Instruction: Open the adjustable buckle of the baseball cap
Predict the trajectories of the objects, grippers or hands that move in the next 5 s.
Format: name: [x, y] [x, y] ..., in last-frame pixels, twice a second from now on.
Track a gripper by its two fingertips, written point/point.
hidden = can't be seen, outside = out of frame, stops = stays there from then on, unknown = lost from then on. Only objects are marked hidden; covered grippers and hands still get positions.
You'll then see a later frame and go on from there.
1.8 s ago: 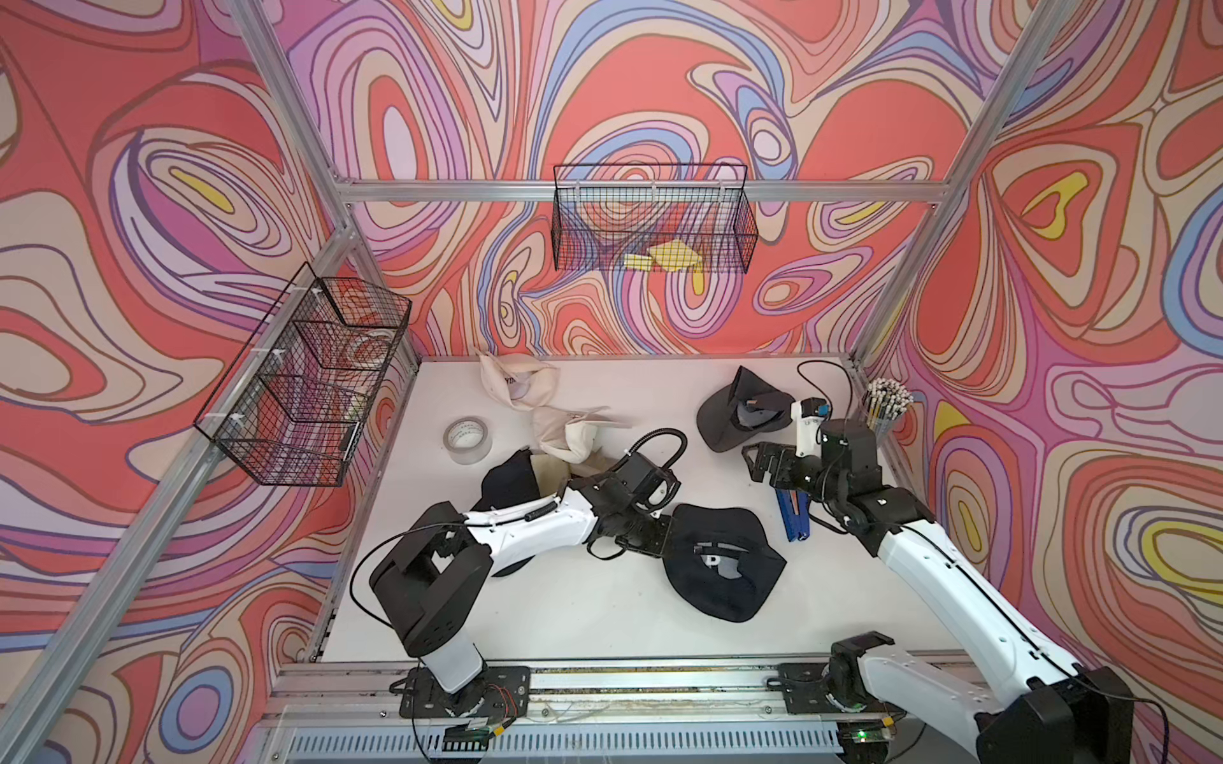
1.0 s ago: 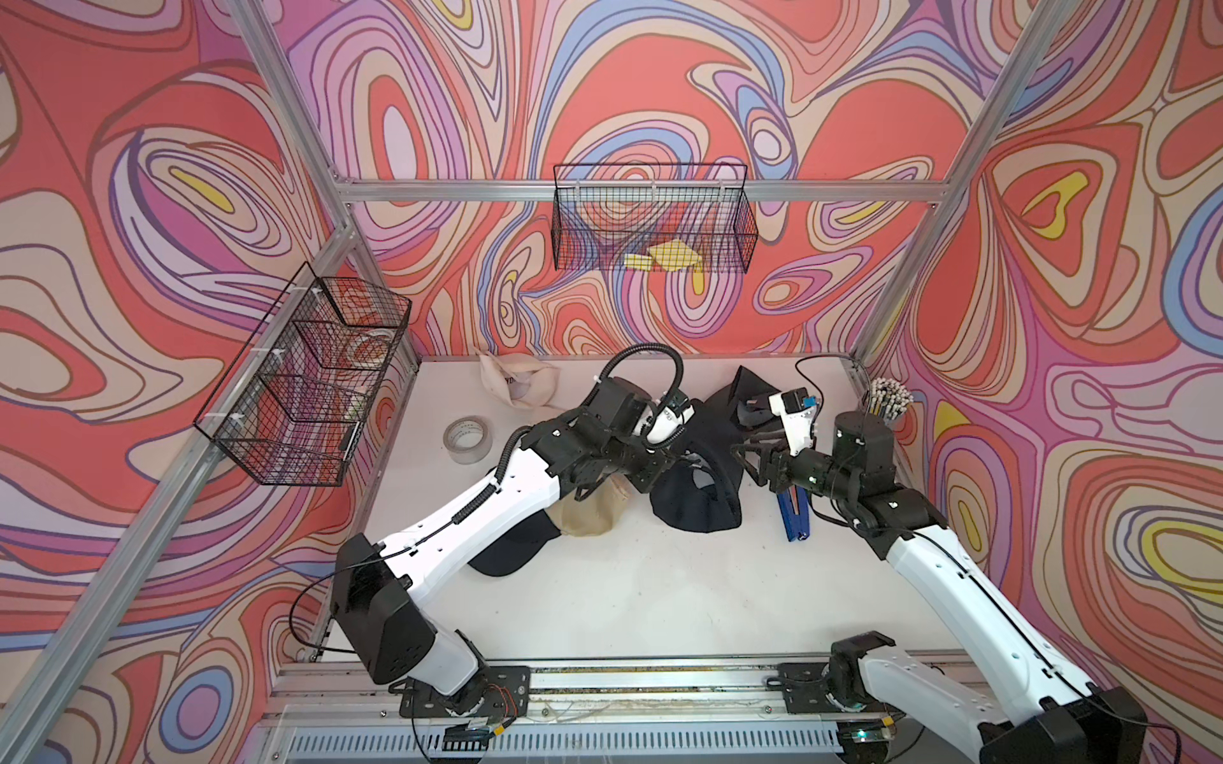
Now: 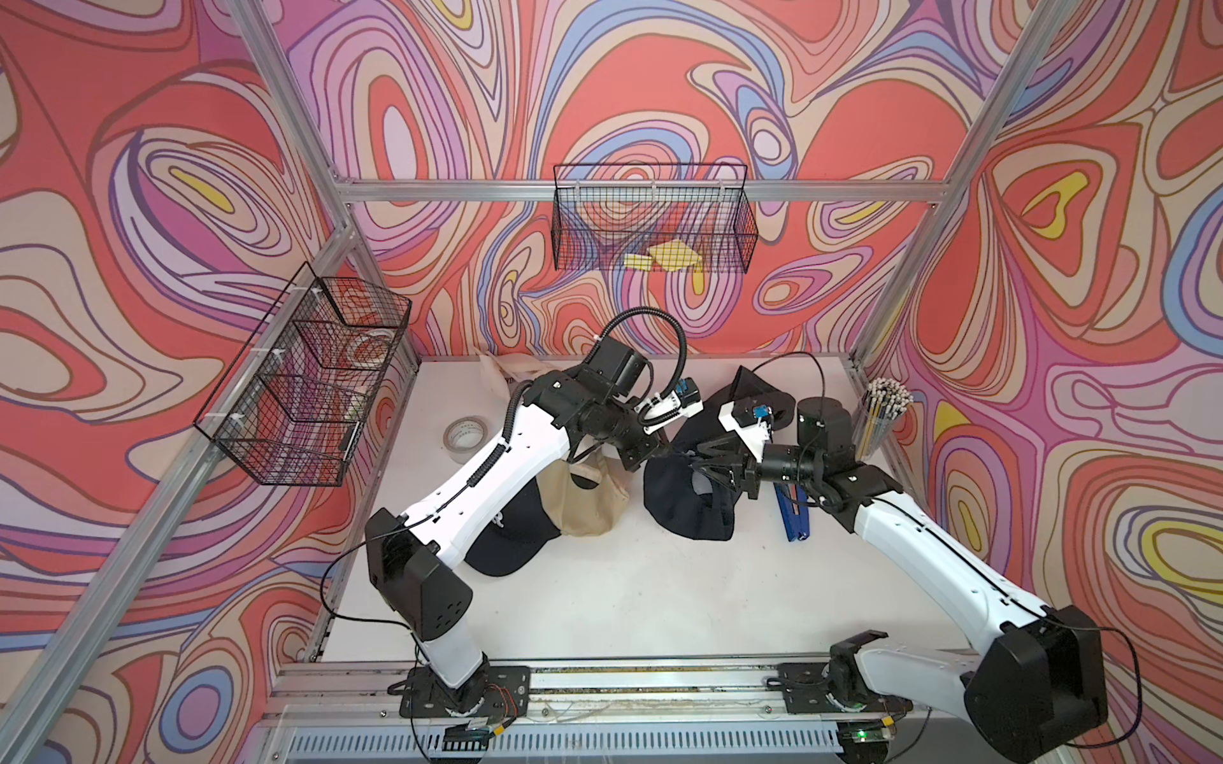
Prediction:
dark cap with white emblem: [692, 485] [692, 481] [681, 491] [671, 492] [668, 493] [668, 491] [669, 483] [669, 483] [668, 483] [668, 478] [673, 466]
robot's left gripper: [670, 450]/[671, 452] [673, 446]/[674, 448] [648, 419]/[669, 445] [651, 416]/[668, 453] [658, 429]/[671, 463] [670, 449]/[671, 451] [673, 442]/[673, 443] [675, 440]/[676, 442] [675, 442]/[676, 443] [677, 441]/[677, 443] [681, 424]/[682, 425]
robot's right gripper: [693, 465]/[698, 449] [683, 462]/[685, 454] [680, 455]/[680, 452] [673, 449]/[674, 446] [674, 449]/[674, 447] [673, 446]/[674, 442] [692, 432]/[703, 415] [684, 429]/[691, 415] [675, 435]/[682, 420] [677, 429]/[677, 429] [687, 436]/[687, 435]

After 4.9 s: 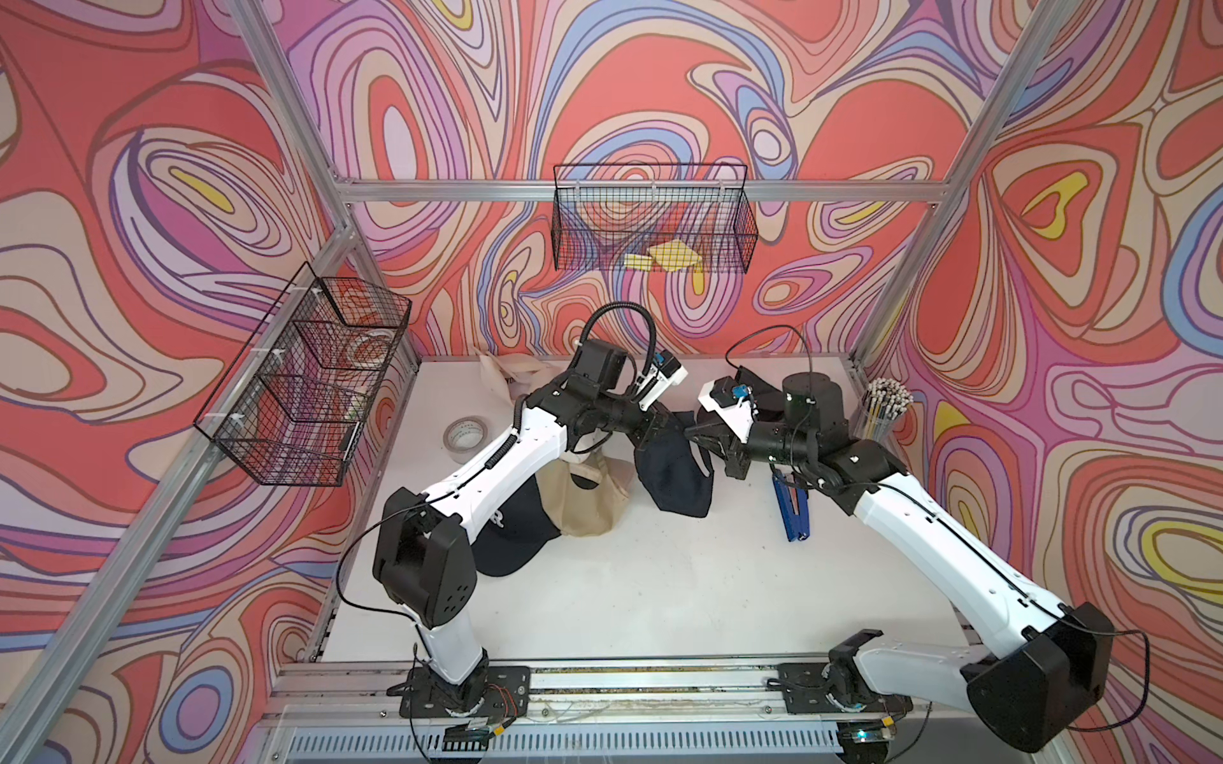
robot's left gripper: [680, 425]/[681, 426] [678, 423]/[679, 424] [678, 423]/[679, 424] [680, 425]/[681, 426] [681, 425]/[682, 426] [671, 416]/[688, 432] [657, 413]/[678, 444] [658, 404]/[676, 442] [668, 407]/[680, 445] [678, 415]/[685, 451] [689, 426]/[693, 454]
robot's right gripper: [686, 435]/[686, 434] [685, 444]/[699, 421] [698, 431]/[715, 414] [697, 438]/[707, 427] [693, 441]/[698, 433] [696, 435]/[696, 434] [691, 440]/[691, 439] stops

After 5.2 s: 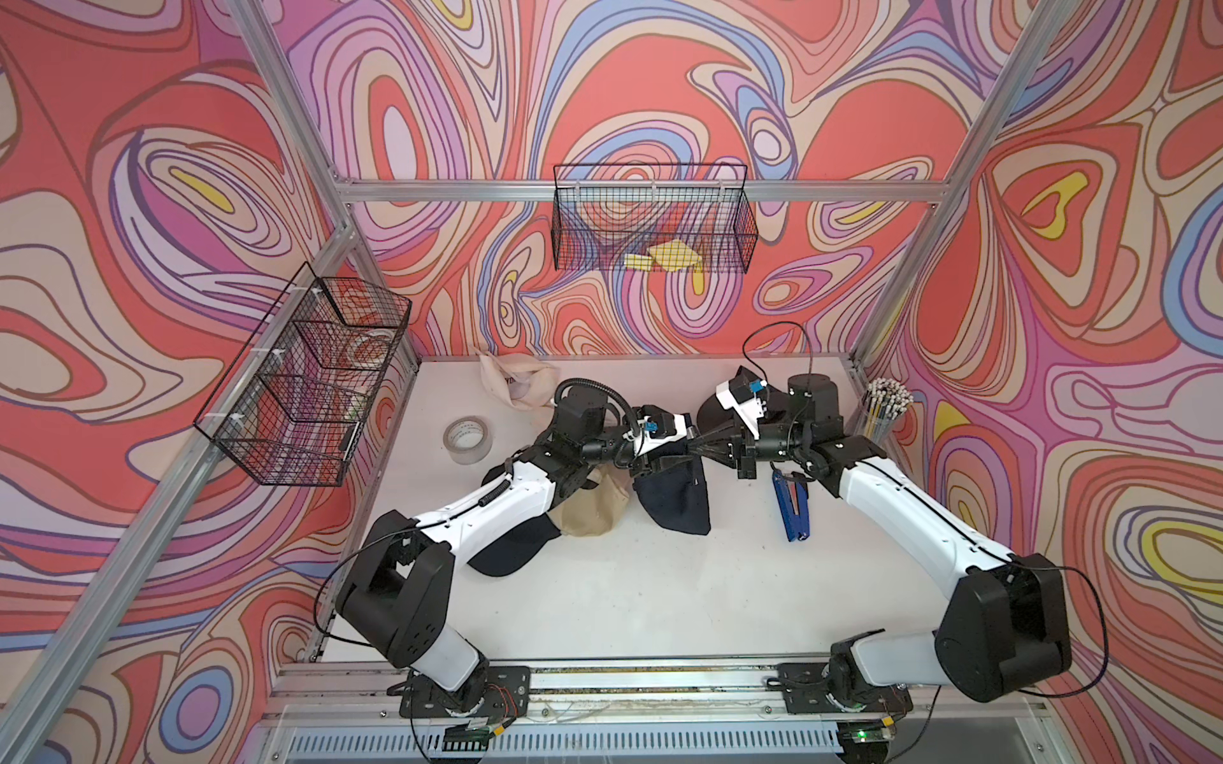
dark cap with white emblem: [671, 481] [671, 478] [671, 480] [671, 482] [671, 475] [665, 443] [694, 442] [675, 471] stops
robot's left gripper: [687, 422]/[693, 457] [678, 417]/[683, 453] [692, 428]/[695, 456] [695, 438]/[696, 442] [691, 421]/[692, 423] [689, 384]/[691, 385] [711, 382]/[712, 384] [680, 394]/[712, 415] [584, 382]/[628, 398] [490, 440]/[539, 441] [463, 468]/[510, 462]
robot's right gripper: [690, 446]/[690, 445] [691, 445]/[691, 445] [689, 446]/[689, 446] [689, 447]/[689, 447] [690, 446]/[690, 446] [699, 468]/[703, 459] [728, 428]/[761, 416] [726, 423]/[760, 419] [741, 422]/[780, 423] [771, 417]/[815, 423] [782, 434]/[826, 440]

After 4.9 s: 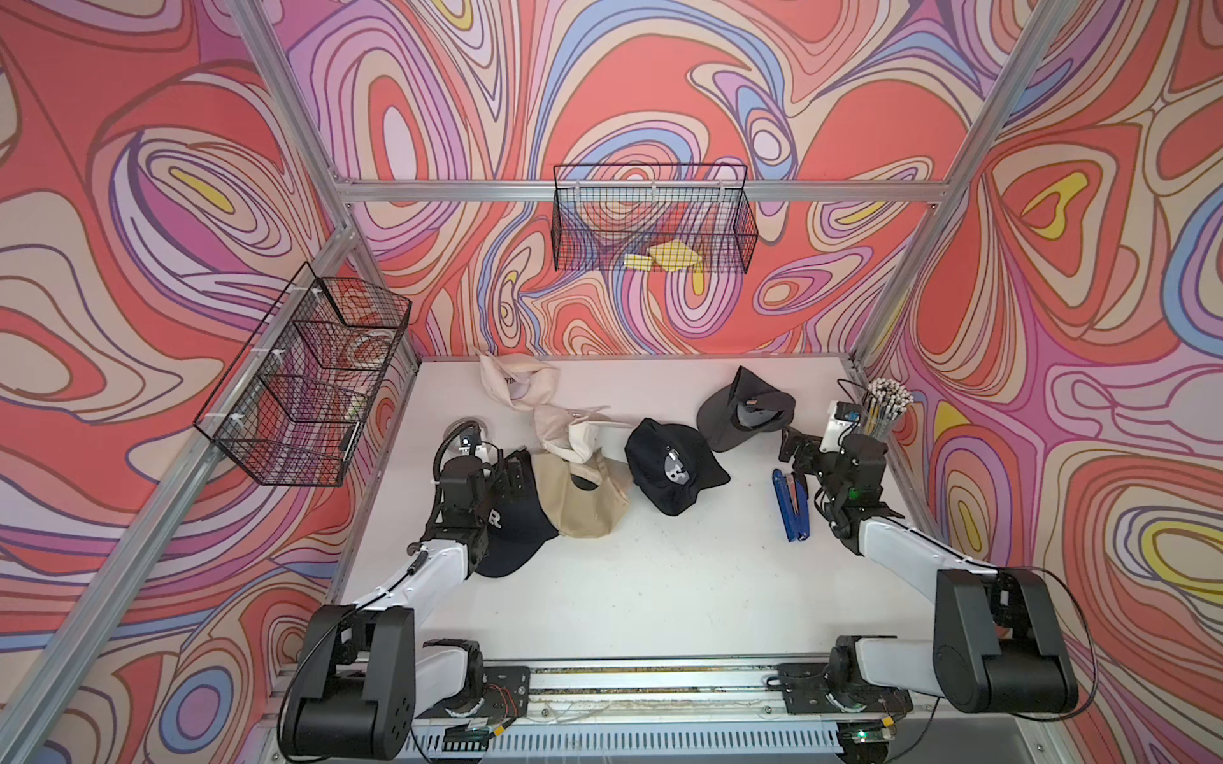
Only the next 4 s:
tan cap: [581, 493] [573, 490] [568, 489] [568, 489] [568, 489] [563, 491] stops

